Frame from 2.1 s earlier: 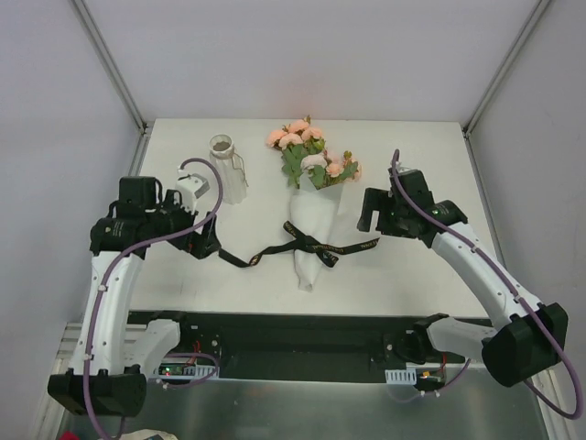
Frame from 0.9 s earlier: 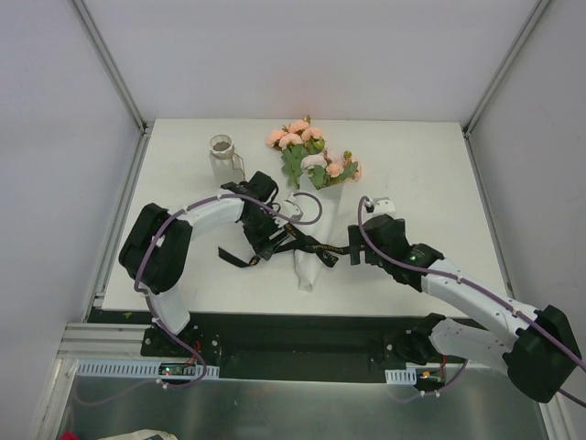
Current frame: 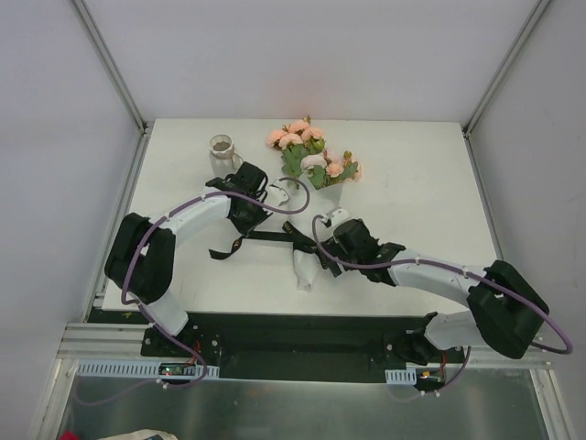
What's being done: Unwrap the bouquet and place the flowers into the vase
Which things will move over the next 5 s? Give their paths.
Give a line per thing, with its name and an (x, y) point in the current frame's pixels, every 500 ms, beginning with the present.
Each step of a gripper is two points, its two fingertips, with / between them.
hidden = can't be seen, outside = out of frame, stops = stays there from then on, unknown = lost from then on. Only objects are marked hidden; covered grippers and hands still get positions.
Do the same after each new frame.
black ribbon with gold lettering: (289, 241) (287, 241) (286, 241) (286, 242) (286, 246) (288, 249) (295, 252) stops
robot's left gripper: (249, 232)/(249, 232) (248, 232)/(248, 232) (250, 232)/(250, 233) (229, 215)/(229, 216) (137, 210)/(160, 219) (152, 205)/(184, 219) (168, 225)/(197, 237) (168, 223)/(197, 236) (167, 221)/(196, 234) stops
robot's right gripper: (332, 262)/(356, 246) (321, 256)/(342, 239) (319, 251)/(319, 250) (367, 220)/(367, 220) (456, 207)/(458, 208) (390, 215)/(427, 214) (297, 266)/(316, 238) (290, 276)/(303, 248) (295, 270)/(304, 249) (304, 240)/(307, 236) (307, 253)/(331, 231)

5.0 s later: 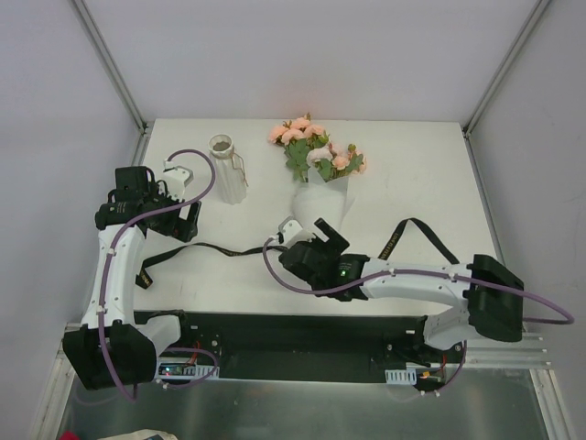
white wrapping paper: (320, 223) (321, 223) (324, 221) (326, 219) (329, 218) (331, 217) (331, 217) (330, 217) (327, 217) (336, 216) (339, 220)
robot's left gripper: (167, 219)/(196, 231) (167, 220)/(196, 233) (168, 221)/(197, 233) (168, 220)/(197, 232) (168, 219)/(197, 232) (168, 219)/(197, 231) (167, 218)/(197, 231) (167, 218)/(197, 231) (167, 218)/(197, 230) (165, 214)/(196, 226) (162, 208)/(194, 221)
robot's right gripper: (307, 255)/(331, 232) (317, 271)/(333, 246) (317, 270)/(329, 245) (318, 256)/(330, 233) (318, 243)/(327, 231) (324, 229)/(346, 217) (323, 257)/(341, 236) (320, 244)/(336, 225) (320, 224)/(343, 208) (365, 211)/(401, 209) (399, 201)/(439, 212)

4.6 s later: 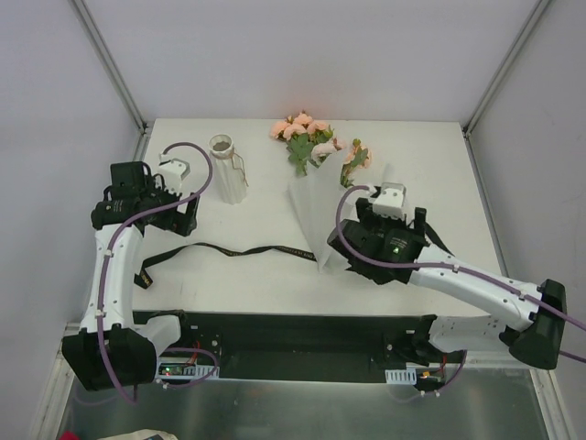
white wrapping paper: (341, 214) (338, 221) (334, 226) (327, 227) (320, 227) (320, 227) (320, 227) (321, 227) (327, 237) (330, 243) (320, 245)
robot's left gripper: (164, 211)/(195, 224) (162, 208)/(193, 221) (172, 182)/(203, 201) (262, 178)/(281, 196) (280, 177)/(297, 190) (284, 186)/(298, 196) (290, 193)/(291, 194) (298, 187)/(298, 187) (312, 228)/(313, 231) (292, 276)/(292, 278) (267, 194)/(268, 198)
robot's right gripper: (383, 208)/(421, 214) (396, 202)/(433, 214) (354, 178)/(384, 186) (356, 173)/(385, 178) (368, 162)/(397, 167) (370, 158)/(397, 164) (369, 156)/(395, 163) (368, 156)/(395, 162) (370, 153)/(397, 159) (357, 186)/(381, 188) (342, 231)/(352, 230)

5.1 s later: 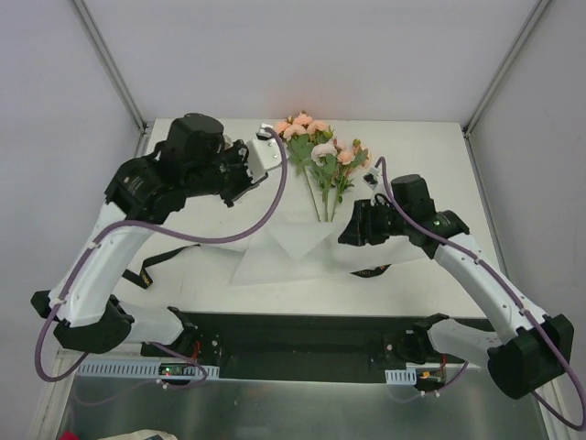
white wrapping paper: (316, 246) (309, 232) (309, 231) (309, 231) (309, 231) (309, 231) (309, 231) (309, 231) (314, 234) (316, 259) (311, 284)
robot's left gripper: (258, 178)/(260, 183) (277, 196)/(286, 217) (270, 178)/(285, 196) (278, 177)/(293, 191) (281, 183)/(294, 194) (286, 191)/(295, 199) (289, 183)/(291, 185) (290, 188)/(291, 189) (303, 189)/(303, 189) (283, 269)/(282, 270) (302, 272)/(280, 309)
robot's right gripper: (340, 239)/(350, 238) (347, 254)/(365, 251) (348, 234)/(367, 230) (345, 230)/(362, 227) (345, 225)/(361, 222) (343, 226)/(358, 224) (343, 227)/(357, 224) (344, 226)/(359, 223) (359, 180)/(375, 177) (364, 173)/(379, 171) (329, 260)/(339, 254)

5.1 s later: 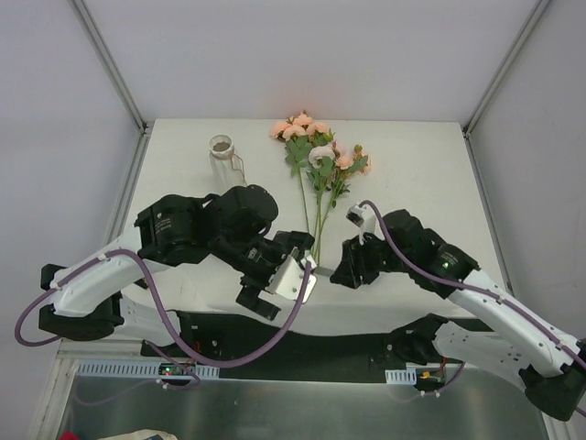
white wrapping paper: (309, 289) (307, 312) stops
long peach flower stem: (298, 184) (298, 184) (298, 184) (298, 184) (297, 185) (294, 186) (284, 120) (270, 55) (254, 29) (249, 36) (198, 75)
robot's left gripper: (304, 264)/(282, 308) (272, 164)/(286, 208) (175, 156)/(207, 169) (180, 202)/(207, 208) (175, 189)/(203, 193) (169, 193)/(197, 193) (165, 198)/(192, 197) (169, 206)/(195, 203) stops
robot's right gripper: (331, 279)/(340, 272) (333, 263)/(356, 249) (307, 179)/(324, 177) (290, 178)/(307, 175) (295, 193)/(309, 190) (300, 190)/(300, 190) (288, 152)/(288, 152) (268, 52)/(269, 52) (252, 33)/(252, 32) (246, 45)/(246, 45) (209, 109)/(210, 109)

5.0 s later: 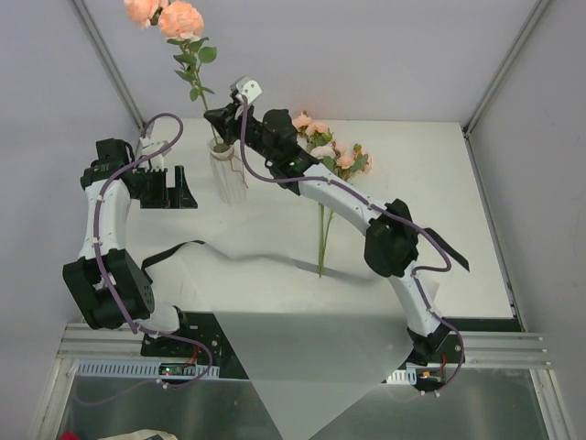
long peach flower stem: (194, 78) (205, 80) (215, 82) stops
peach flower stem with bud: (340, 196) (340, 196) (340, 196) (340, 196) (340, 196) (340, 195) (336, 146) (317, 85) (235, 52) (216, 71) (209, 121)
robot's left gripper: (170, 204)/(196, 204) (170, 204)/(196, 203) (167, 201)/(193, 201) (160, 198)/(188, 198) (153, 198)/(181, 195) (153, 196)/(181, 193) (155, 196)/(182, 192) stops
robot's right gripper: (207, 112)/(208, 112) (212, 140)/(236, 122) (297, 141)/(322, 132) (319, 192)/(337, 188) (329, 203)/(345, 201) (335, 206)/(342, 206) (343, 180)/(345, 180) (308, 102)/(310, 102) (224, 68)/(226, 66) (214, 85)/(215, 84) (216, 132)/(233, 119)

